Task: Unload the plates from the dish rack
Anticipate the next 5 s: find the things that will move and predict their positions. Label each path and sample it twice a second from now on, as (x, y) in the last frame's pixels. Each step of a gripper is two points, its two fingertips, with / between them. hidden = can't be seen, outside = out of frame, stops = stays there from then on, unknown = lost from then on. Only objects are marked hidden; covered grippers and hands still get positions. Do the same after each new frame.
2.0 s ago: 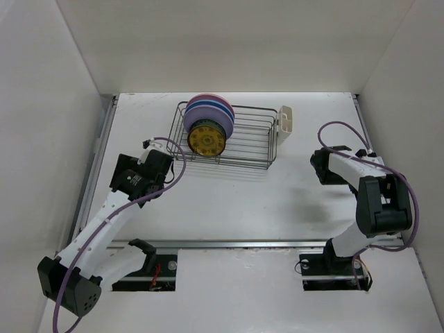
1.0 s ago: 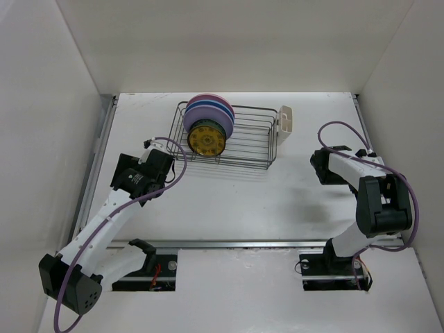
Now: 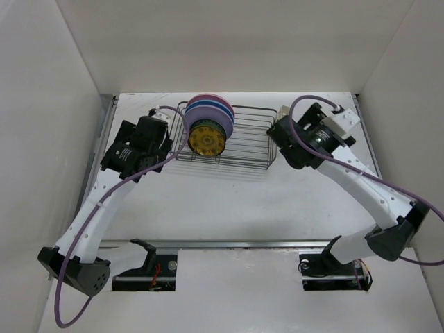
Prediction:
yellow patterned plate: (207, 141) (207, 141) (207, 141) (207, 140) (207, 137) (209, 121) (200, 160) (205, 198) (204, 205) stops
robot's left gripper: (120, 148)/(150, 160) (141, 154)/(169, 167) (152, 143)/(175, 149) (157, 143)/(176, 142) (170, 148)/(173, 148) (173, 148)/(175, 148) (172, 147)/(175, 146) (163, 124)/(180, 128) (183, 123)/(195, 132) (192, 125)/(202, 134) (194, 124)/(200, 128)
robot's right gripper: (319, 117)/(340, 137) (253, 125)/(281, 120) (212, 125)/(219, 120) (210, 131)/(216, 127) (214, 130)/(215, 130) (221, 118)/(221, 118) (216, 142)/(216, 142) (217, 189)/(218, 189) (213, 188)/(222, 180) (231, 154)/(246, 149) (260, 151)/(275, 152)

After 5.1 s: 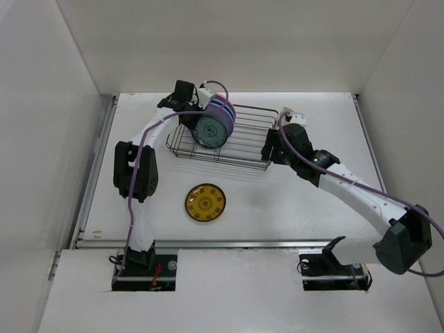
teal patterned plate: (210, 133) (211, 131) (212, 127) (211, 121) (205, 118) (200, 117) (199, 130) (200, 162) (206, 197) (207, 199) (207, 204)
robot's left gripper: (194, 124)/(197, 125) (194, 125)/(195, 126) (196, 125)/(197, 126) (191, 118)/(193, 119) (185, 114)/(186, 115) (181, 119)/(182, 119) (177, 130)/(179, 131) (180, 163)/(181, 164) (188, 190)/(189, 191) (189, 189)/(192, 192) (188, 187)/(193, 193)

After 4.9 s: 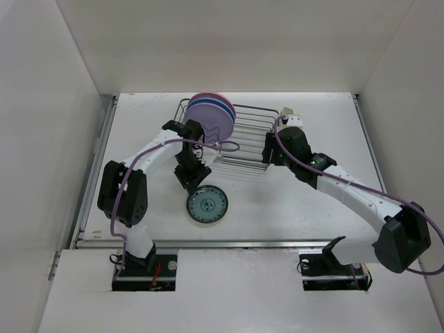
purple plate: (210, 123) (210, 123) (209, 123) (208, 123) (208, 123) (209, 121) (212, 114) (222, 115) (249, 180) (254, 204) (256, 205)
robot's left gripper: (187, 188)/(192, 194) (174, 143)/(182, 146) (166, 138)/(174, 139) (174, 141)/(176, 141) (174, 141)/(176, 141) (174, 141)/(176, 141) (176, 142)/(178, 142) (176, 141)/(178, 141) (173, 119)/(182, 122) (187, 108)/(196, 114) (190, 110)/(192, 111)
robot's right gripper: (264, 152)/(280, 153) (244, 130)/(258, 128) (223, 116)/(232, 113) (226, 118)/(236, 115) (230, 121)/(235, 120) (228, 117)/(230, 117) (237, 112)/(237, 112) (251, 106)/(251, 106) (278, 181)/(278, 181) (281, 206)/(281, 206) (271, 201)/(284, 201)

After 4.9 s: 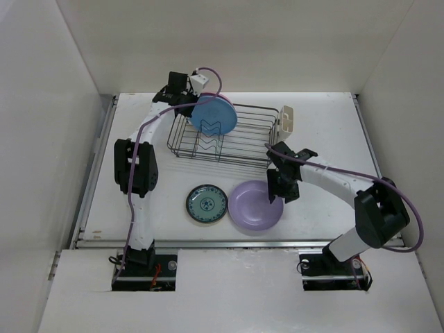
blue plate: (213, 115) (214, 110) (212, 96) (234, 136) (248, 184) (255, 202) stops
pink plate: (212, 112) (212, 112) (212, 112) (212, 112) (212, 112) (212, 112) (212, 112) (212, 112) (209, 108) (210, 83) (227, 105)
robot's left gripper: (190, 110)/(192, 111) (188, 106)/(190, 107) (185, 98)/(187, 99) (203, 131)/(205, 132) (224, 182)/(225, 183) (226, 184)/(237, 194) (203, 144)/(221, 154) (162, 132)/(183, 133) (175, 142)/(177, 142) stops
robot's right gripper: (271, 202)/(285, 202) (267, 187)/(281, 187) (268, 181)/(282, 181) (289, 160)/(304, 164) (302, 159)/(316, 165) (303, 162)/(318, 168) (279, 146)/(300, 148) (226, 108)/(246, 103) (232, 109)/(232, 109) (236, 87)/(237, 87) (256, 111)/(256, 111)

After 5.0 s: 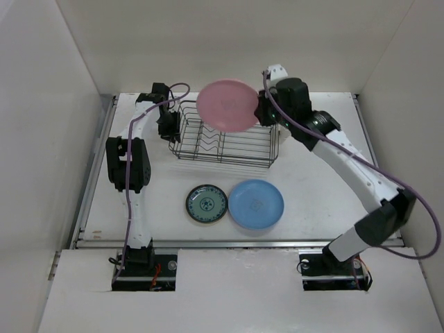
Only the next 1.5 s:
pink plate: (228, 105) (254, 188) (255, 198) (255, 203)
robot's left gripper: (176, 142)/(180, 141) (168, 131)/(180, 131) (156, 119)/(173, 121) (103, 118)/(134, 113)
robot's right gripper: (256, 112)/(256, 112) (278, 197)/(279, 197) (273, 197)/(293, 197) (340, 137)/(366, 151)

